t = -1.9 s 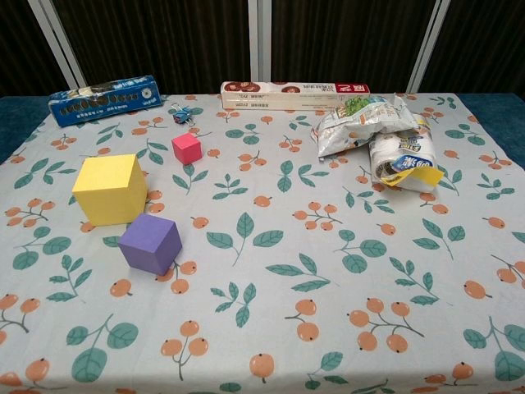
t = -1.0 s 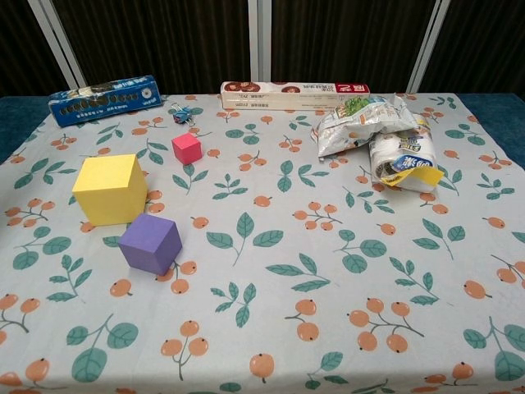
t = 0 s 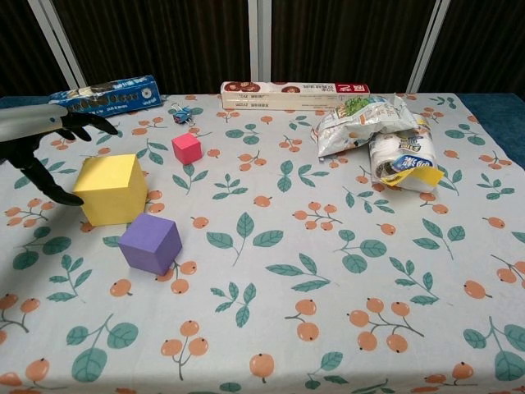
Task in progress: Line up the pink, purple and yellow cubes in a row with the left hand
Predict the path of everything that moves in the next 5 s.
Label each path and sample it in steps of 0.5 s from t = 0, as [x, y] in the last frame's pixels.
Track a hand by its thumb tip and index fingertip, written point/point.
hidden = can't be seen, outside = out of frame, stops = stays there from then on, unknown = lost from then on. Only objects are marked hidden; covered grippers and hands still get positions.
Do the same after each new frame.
yellow cube: [111, 190] [111, 190] [156, 167] [208, 167] [233, 181] [235, 185] stops
purple cube: [150, 244] [150, 244] [150, 244] [150, 244] [150, 244] [150, 244] [150, 244] [150, 244] [144, 227] [144, 192] [174, 175]
five-fingered robot hand: [82, 203]/[116, 133] [101, 209]/[129, 149] [145, 184]/[165, 130] [198, 185]/[216, 134] [222, 195]/[251, 139] [178, 185]/[217, 123] [130, 220]/[181, 153] [131, 260]/[181, 199] [136, 248]/[169, 201] [140, 209]/[160, 171] [172, 190]/[190, 154]

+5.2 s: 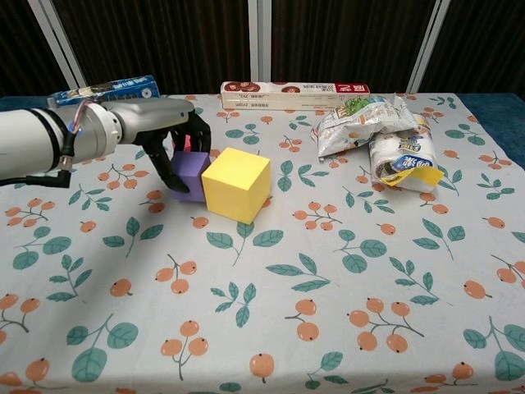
yellow cube: [236, 185] [248, 185] [247, 185] [247, 185] [247, 185] [259, 186] [264, 187] stops
purple cube: [189, 176] [202, 182] [201, 182] [203, 185] [203, 185] [218, 186] [222, 189] stops
five-fingered robot hand: [188, 190]/[205, 155] [202, 197]/[218, 161] [199, 196]/[220, 156] [199, 199]/[229, 151] [162, 179]/[194, 128] [199, 186]/[230, 136] [188, 176]/[214, 127] [179, 162]/[195, 119] [187, 158]/[197, 122] [191, 155]/[197, 121] [187, 155]/[190, 124]

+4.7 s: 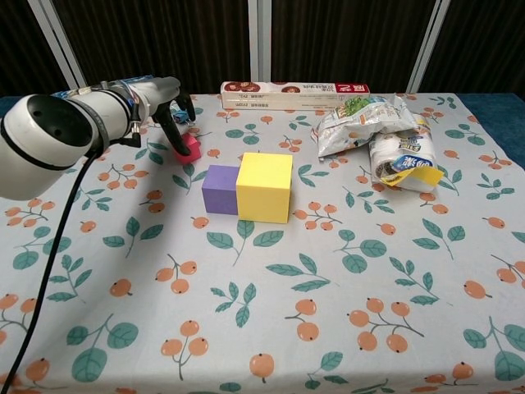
pink cube: [186, 149] [185, 148] [186, 147] [193, 148] [193, 147] [181, 150] [170, 160] [175, 176] [184, 185] [187, 191] [188, 192]
five-fingered robot hand: [189, 154]/[194, 120] [185, 156]/[188, 127] [185, 159]/[187, 133] [195, 159]/[199, 135] [195, 156]/[198, 133] [182, 158]/[185, 135] [171, 169]/[174, 144] [177, 185]/[179, 160] [185, 195]/[188, 170] [190, 199]/[196, 175] [176, 192]/[193, 153]

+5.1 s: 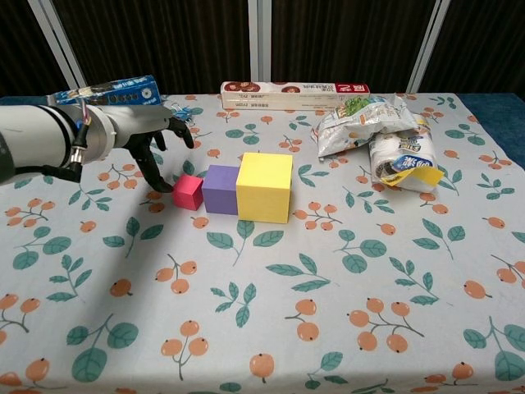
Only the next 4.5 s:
yellow cube: [264, 187] [264, 187] [264, 187] [264, 187] [264, 187] [264, 187] [270, 188] [275, 189] stops
pink cube: [188, 192] [188, 192] [188, 192] [189, 192] [190, 191] [190, 191] [199, 192] [204, 194] stops
five-fingered robot hand: [172, 190]/[192, 148] [171, 199]/[189, 157] [181, 202]/[199, 158] [190, 203]/[207, 158] [182, 203]/[200, 158] [170, 196]/[187, 151] [184, 194]/[201, 149] [189, 194]/[202, 150] [125, 133]/[137, 77] outside

